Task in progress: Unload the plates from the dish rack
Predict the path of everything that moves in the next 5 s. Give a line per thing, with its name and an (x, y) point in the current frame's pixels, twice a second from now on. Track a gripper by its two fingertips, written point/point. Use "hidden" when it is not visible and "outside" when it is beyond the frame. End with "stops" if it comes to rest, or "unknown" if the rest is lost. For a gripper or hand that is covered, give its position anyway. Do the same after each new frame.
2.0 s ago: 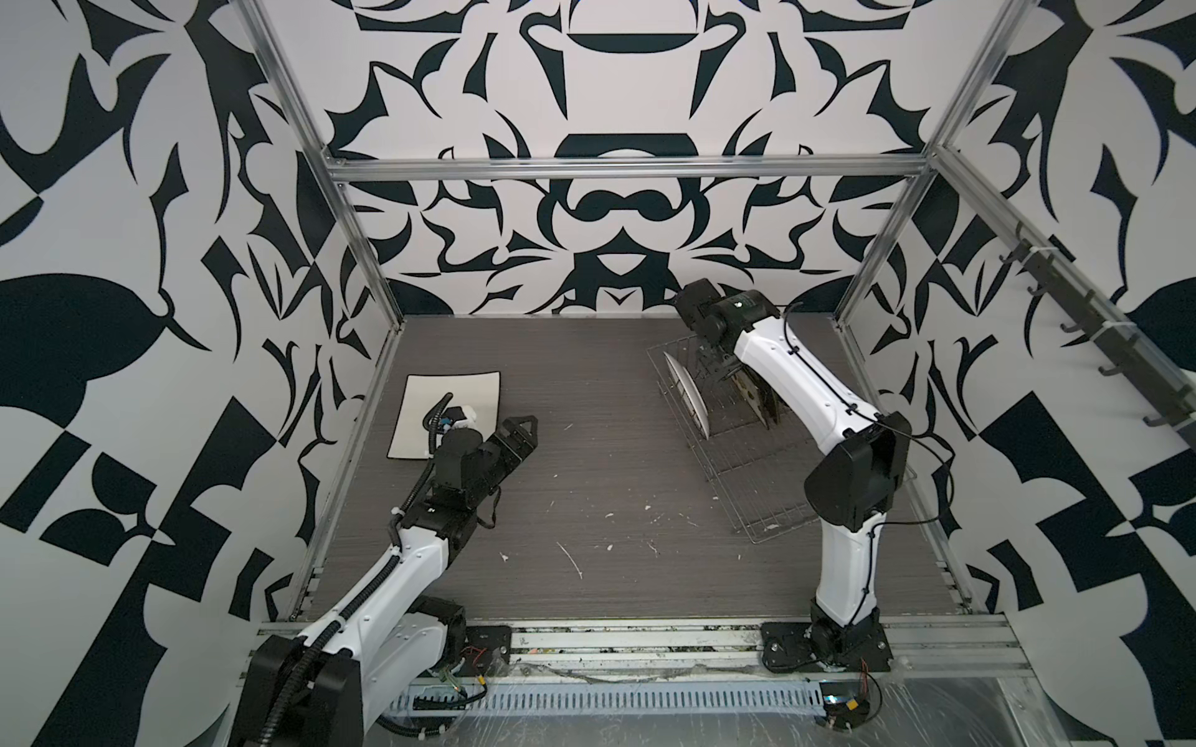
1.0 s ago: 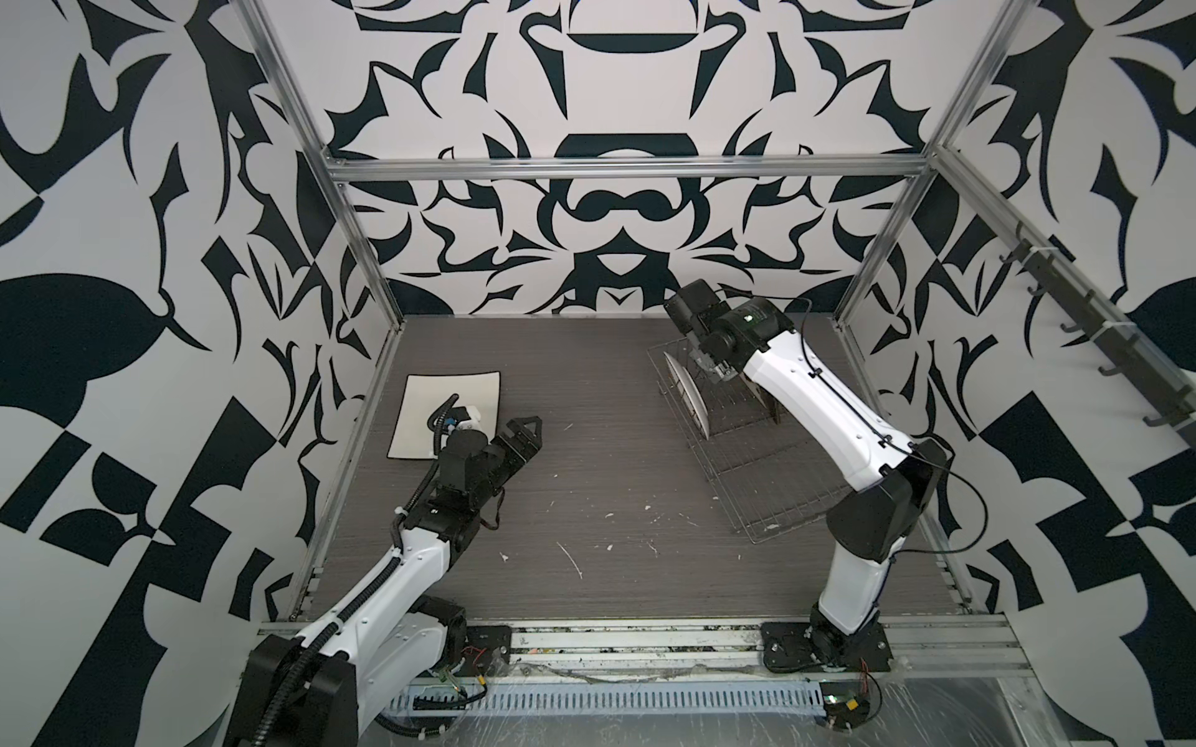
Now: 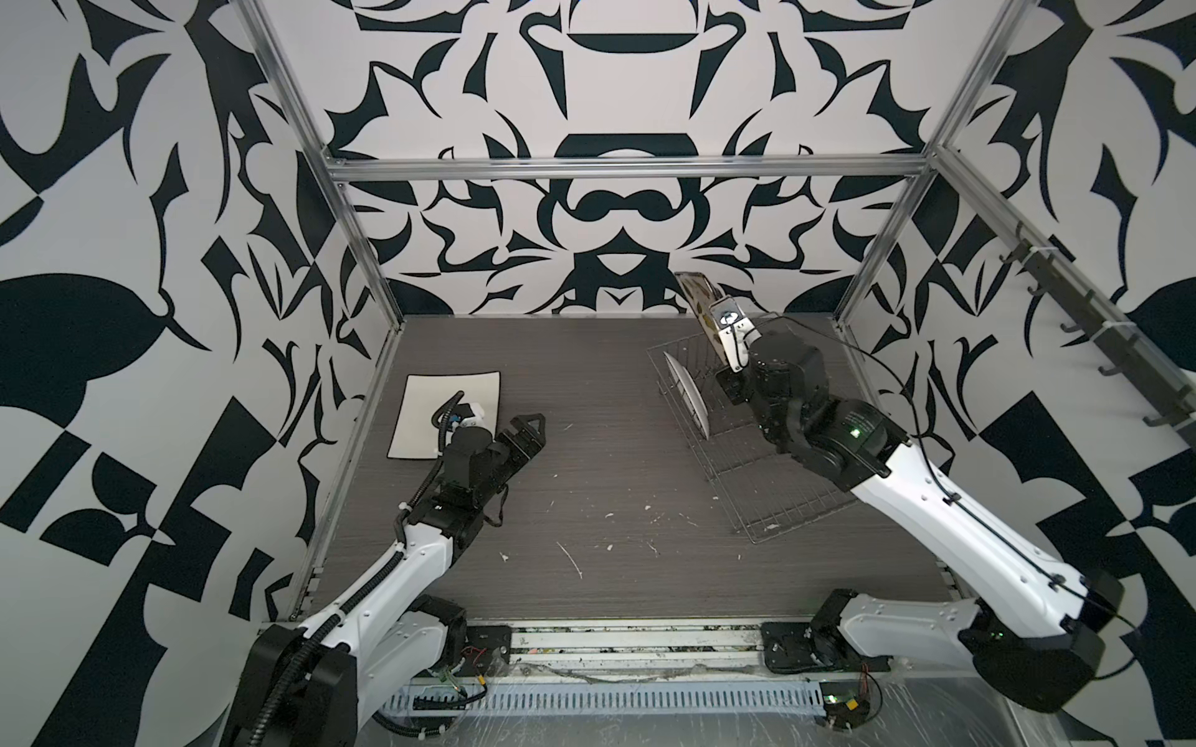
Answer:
square floral plate: (712, 325) (702, 317) (688, 323) (660, 342) (624, 367) (595, 383) (615, 372) (617, 370) (609, 372) stops
robot's left gripper: (516, 444)/(544, 418) (514, 439)/(541, 414) (515, 437)/(541, 410) (526, 421)/(545, 392) (541, 413)/(552, 384) (543, 416)/(553, 386) (542, 416)/(552, 387) (548, 412)/(555, 383) (560, 401)/(563, 381) (564, 395)/(566, 381) (564, 391)/(565, 384)
robot's right gripper: (735, 336)/(743, 332) (731, 330)/(740, 327) (706, 344)/(713, 343) (681, 356)/(686, 357) (645, 372)/(649, 374) (611, 397)/(615, 398) (629, 390)/(633, 393) (631, 389)/(633, 393) (621, 393)/(623, 396) stops

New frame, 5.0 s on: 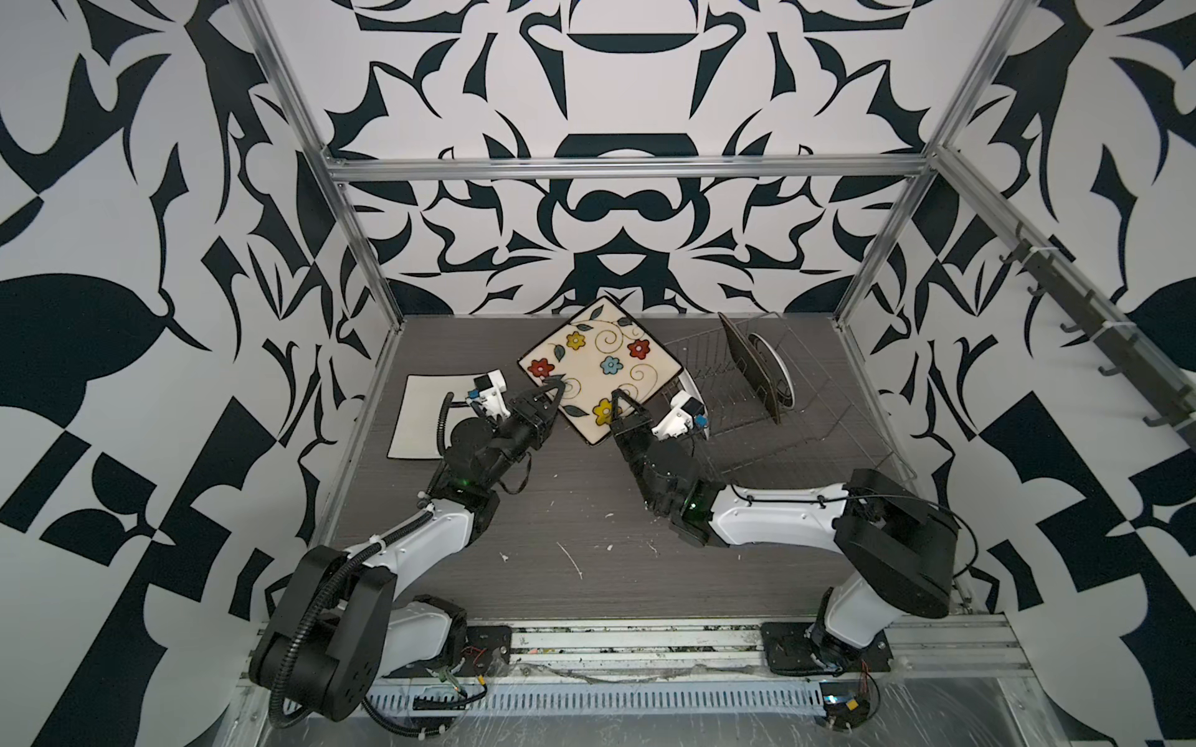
square floral plate: (600, 370) (600, 374) (598, 378) (591, 382) (577, 384) (536, 383) (495, 382) (464, 385) (450, 388) (445, 392) (443, 399)
robot's left gripper: (564, 391)/(565, 384) (564, 392)/(564, 389) (564, 397)/(564, 394) (560, 399)/(561, 396) (541, 406)/(541, 403) (513, 406)/(514, 403) (479, 415)/(479, 411) (448, 421)/(447, 418) (438, 418)/(437, 415) (434, 421)/(434, 417) (429, 427)/(428, 424)
robot's right gripper: (615, 390)/(617, 394) (615, 391)/(616, 395) (611, 381)/(618, 401) (615, 381)/(619, 406) (615, 382)/(616, 410) (607, 389)/(611, 421) (590, 361)/(613, 389) (570, 388)/(609, 402) (560, 398)/(603, 409) (554, 408)/(598, 414) (542, 418)/(586, 422)

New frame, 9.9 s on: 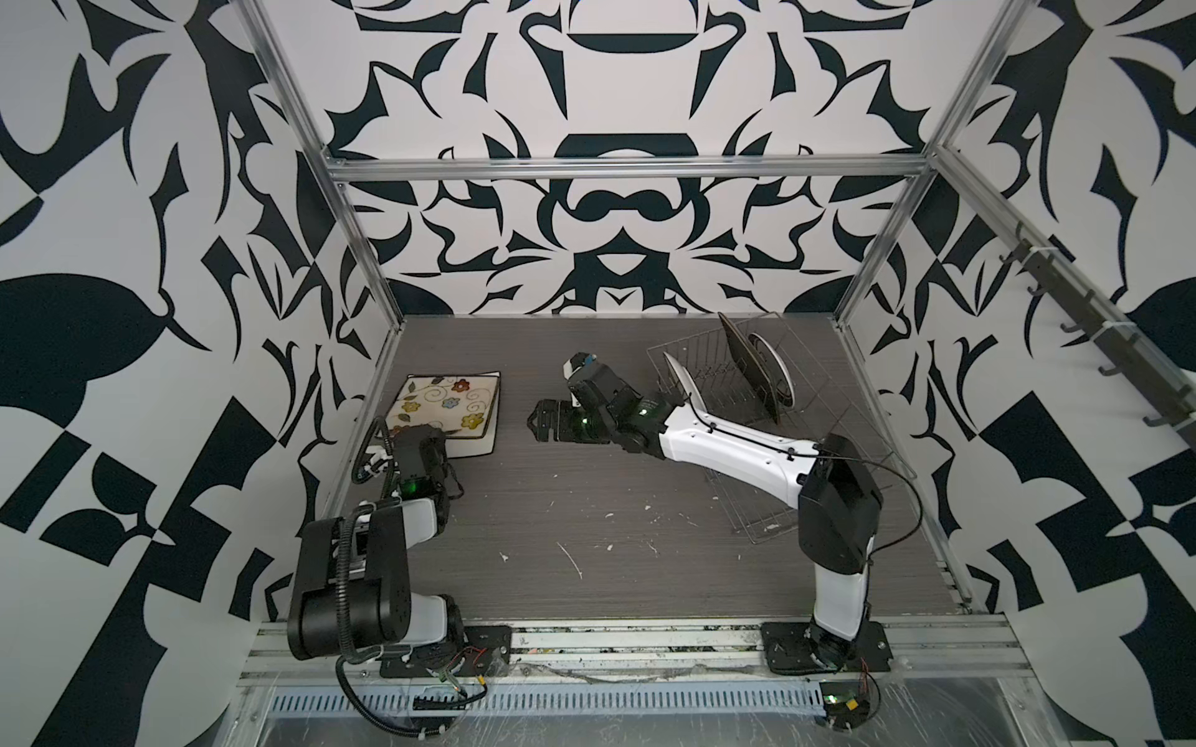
robot's left gripper: (427, 434)/(425, 425) (425, 438)/(422, 411) (428, 445)/(423, 414) (430, 451)/(424, 412) (433, 453)/(428, 411) (437, 454)/(432, 410) (438, 457)/(433, 413) (437, 459)/(432, 413) (435, 460)/(430, 414) (424, 448)/(432, 402) (454, 439)/(481, 404)
robot's right gripper: (528, 423)/(572, 425) (527, 425)/(571, 427) (526, 426)/(570, 427) (525, 426)/(569, 427) (525, 426)/(569, 428) (524, 427)/(568, 428) (524, 427)/(568, 428) (534, 435)/(578, 436) (538, 433)/(582, 434) (548, 448)/(592, 443) (596, 438)/(640, 421)

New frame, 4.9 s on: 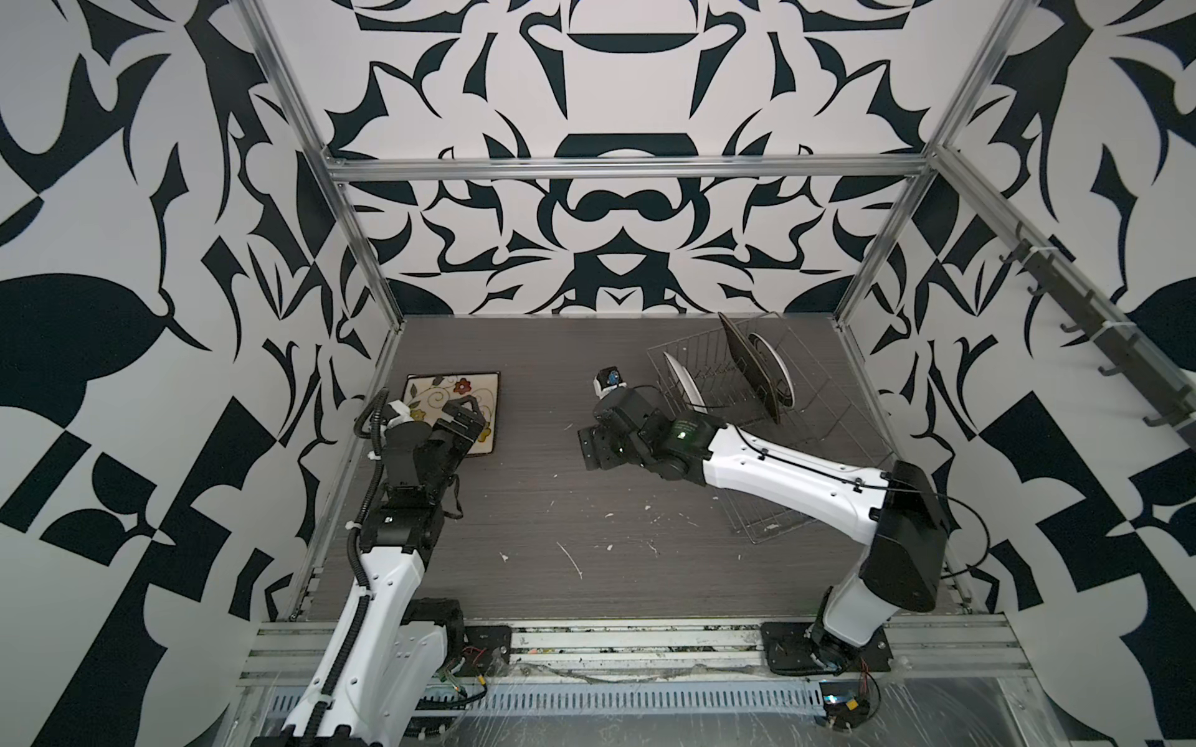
robot's left gripper: (448, 436)/(473, 399) (470, 446)/(499, 414) (501, 459)/(532, 432) (546, 463)/(584, 446) (601, 435)/(647, 443) (637, 422)/(682, 446) (641, 419)/(686, 444) (639, 420)/(685, 444) (639, 420)/(684, 443) (633, 421)/(679, 442) (628, 427)/(674, 447)
robot's right gripper: (582, 441)/(626, 426) (657, 403)/(702, 387) (744, 380)/(779, 370) (750, 371)/(778, 361) (748, 375)/(774, 365) (752, 380)/(771, 371) (758, 378)/(770, 372) (767, 373)/(773, 370) stops

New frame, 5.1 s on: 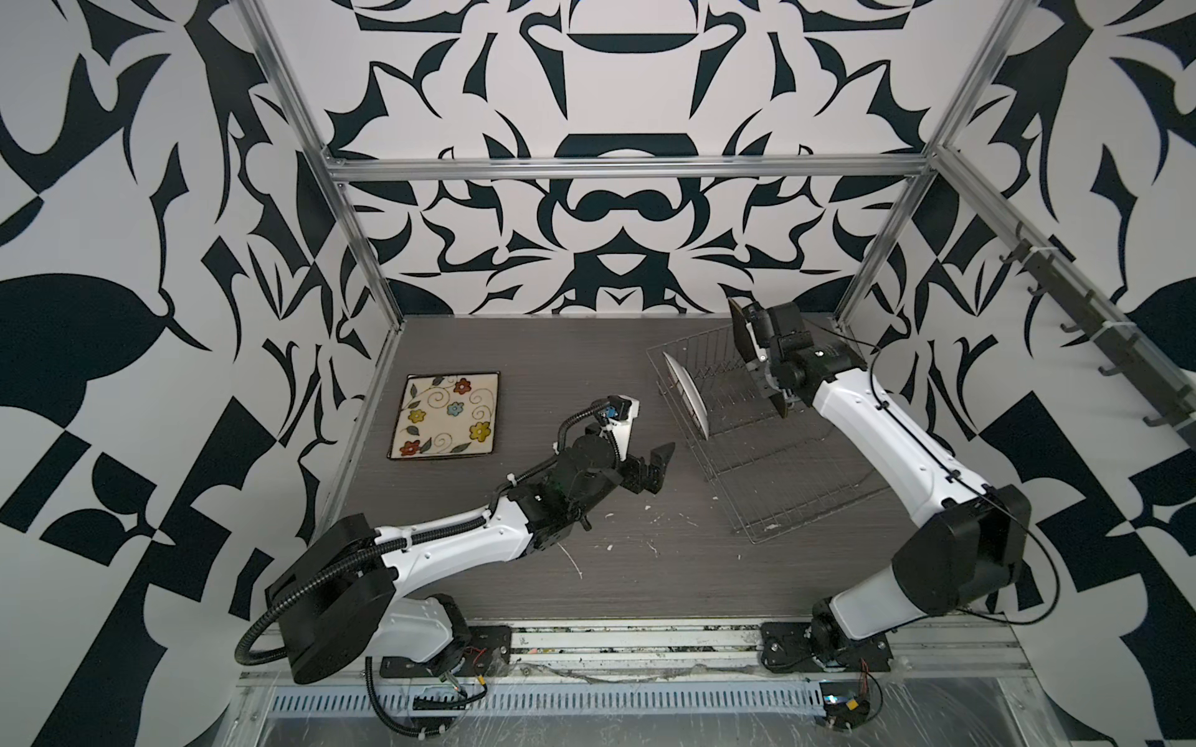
square black plate: (755, 357) (729, 344) (733, 326) (723, 315) (701, 322) (666, 345) (630, 369) (627, 368) (631, 354) (625, 359) (622, 361)
robot's left gripper: (628, 426)/(674, 446) (620, 425)/(667, 445) (601, 420)/(648, 433) (583, 422)/(625, 422) (563, 424)/(596, 411) (558, 420)/(587, 406) (559, 414)/(584, 398) (568, 408)/(590, 394) (572, 400)/(589, 387) (567, 394)/(580, 381) (573, 391)/(580, 381)
robot's right gripper: (776, 366)/(783, 362) (757, 359)/(763, 355) (762, 341)/(770, 337) (764, 338)/(773, 335) (723, 366)/(730, 366) (696, 372)/(702, 373) (665, 392)/(670, 392) (668, 385)/(672, 386) (669, 376)/(672, 379) (663, 374)/(664, 377) (657, 378)/(658, 381)

